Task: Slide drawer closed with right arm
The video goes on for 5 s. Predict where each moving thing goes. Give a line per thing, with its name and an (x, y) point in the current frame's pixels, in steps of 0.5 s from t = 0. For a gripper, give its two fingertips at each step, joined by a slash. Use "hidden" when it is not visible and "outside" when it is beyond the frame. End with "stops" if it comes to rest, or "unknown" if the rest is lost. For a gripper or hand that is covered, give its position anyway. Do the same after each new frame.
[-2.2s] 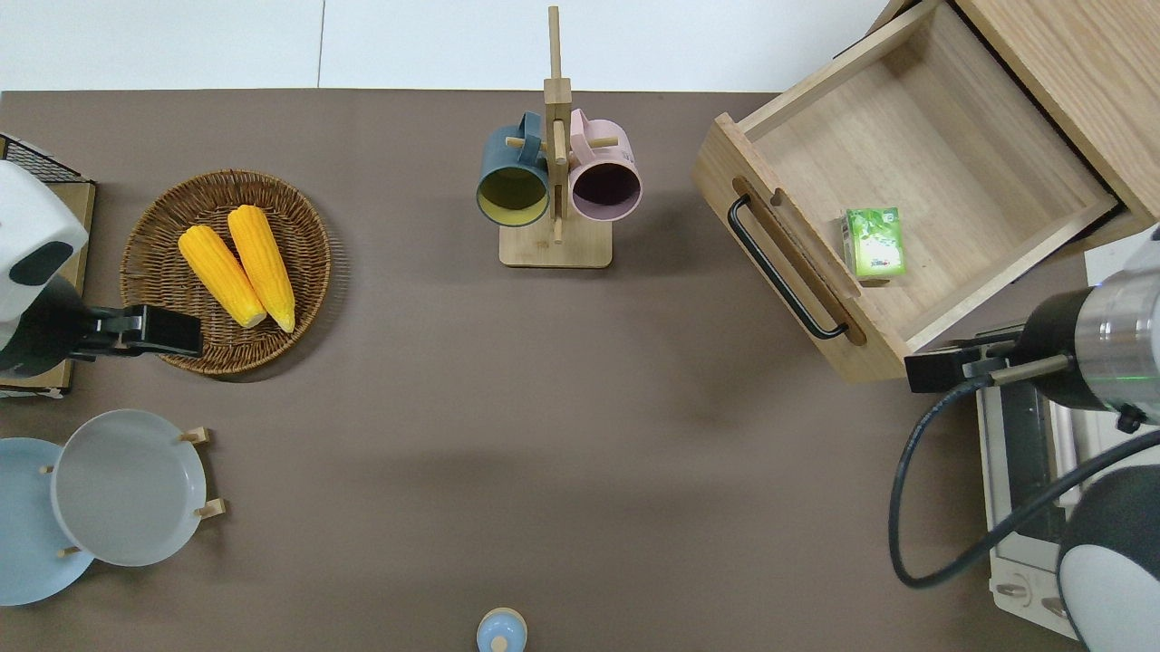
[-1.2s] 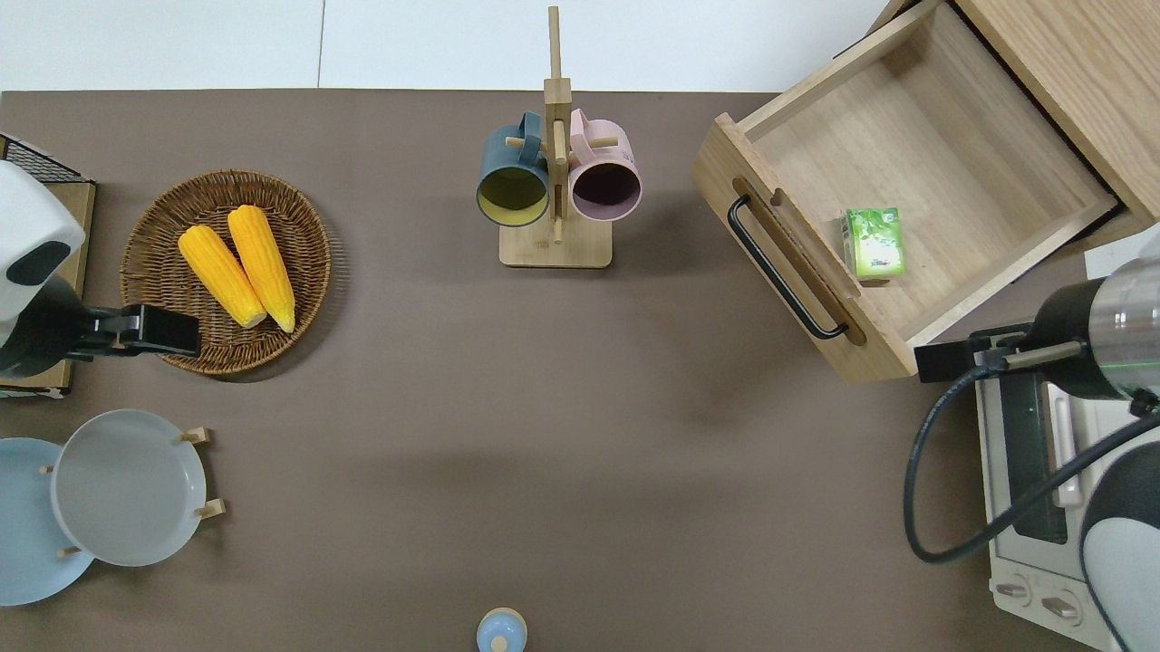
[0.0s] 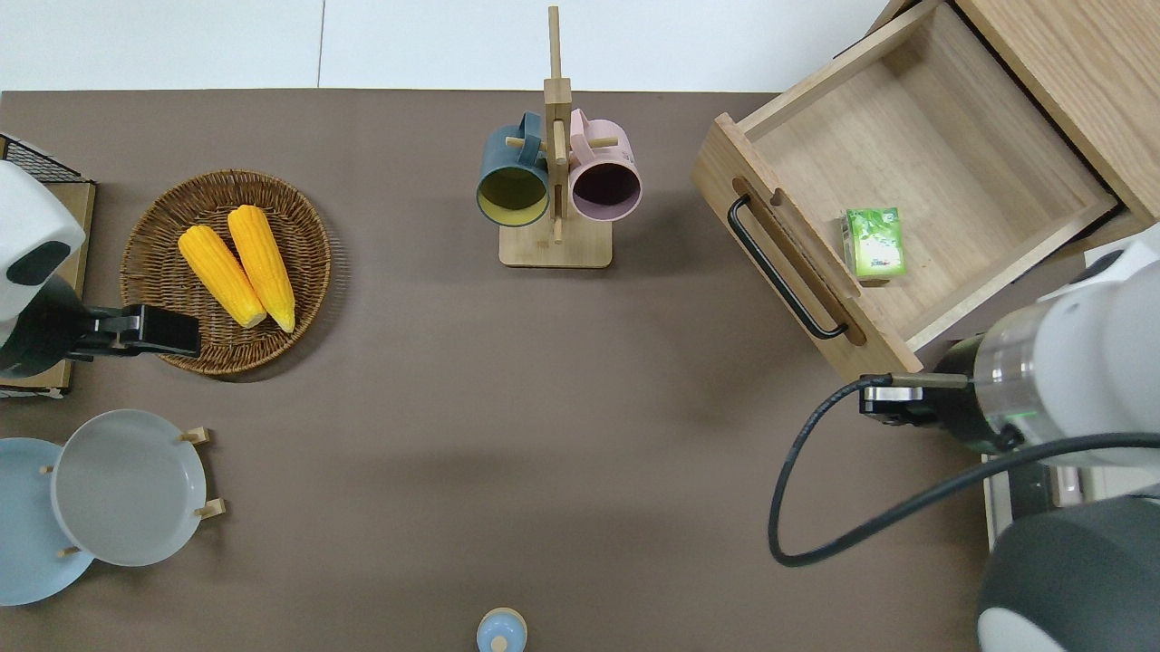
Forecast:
wooden drawer with black handle: (904, 188) (904, 188) (904, 188) (904, 188) (904, 188) (909, 186) (930, 171) (951, 157) (977, 140) (1010, 118) (1043, 97)
robot's right gripper: (894, 413)/(894, 413) (784, 410)/(783, 409) (679, 374)/(679, 374) (667, 362)/(667, 362) (701, 340)/(701, 339) (736, 321)/(735, 321) (752, 306)/(751, 306) (780, 280)/(779, 280) (815, 259)/(815, 258) (852, 236)/(852, 235) (882, 215)/(882, 215)

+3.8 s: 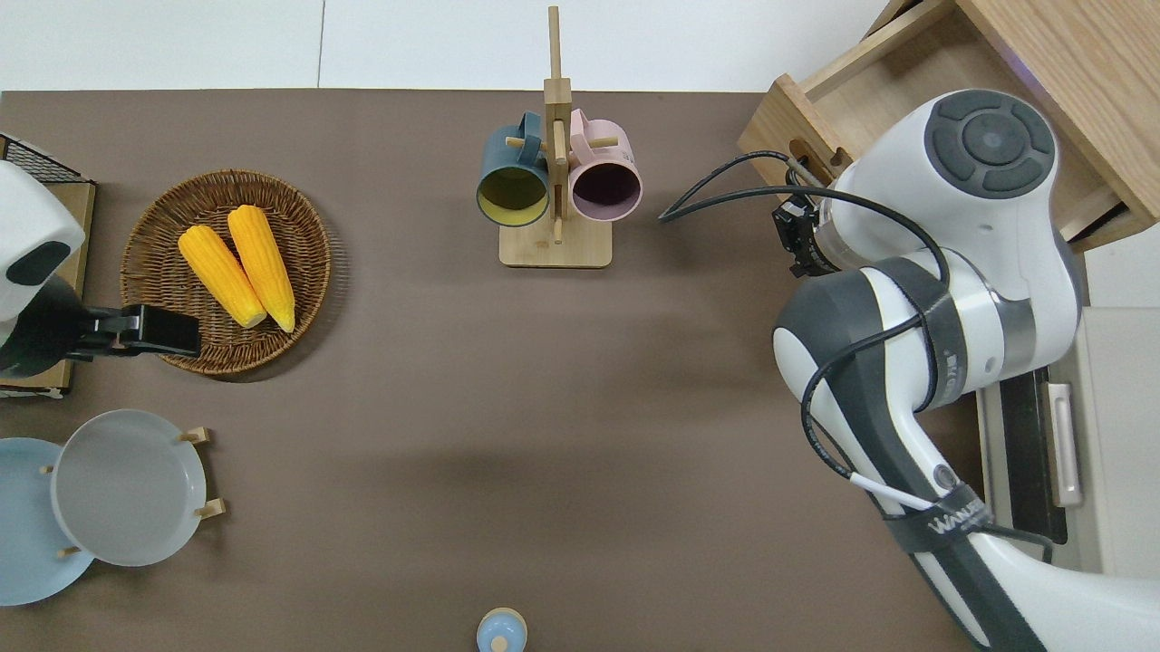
wooden drawer with black handle: (964, 149) (997, 127) (1030, 105) (1062, 84) (1083, 71) (1095, 63) stops
robot's right gripper: (801, 267)/(800, 267) (836, 243)/(836, 243) (873, 221)/(873, 220) (908, 201)/(907, 200) (934, 184)/(934, 184) (935, 180)/(935, 179) (935, 179)/(935, 178) (932, 166)/(932, 165) (881, 182)/(880, 182) (905, 218)/(893, 217) (941, 280)/(864, 288)

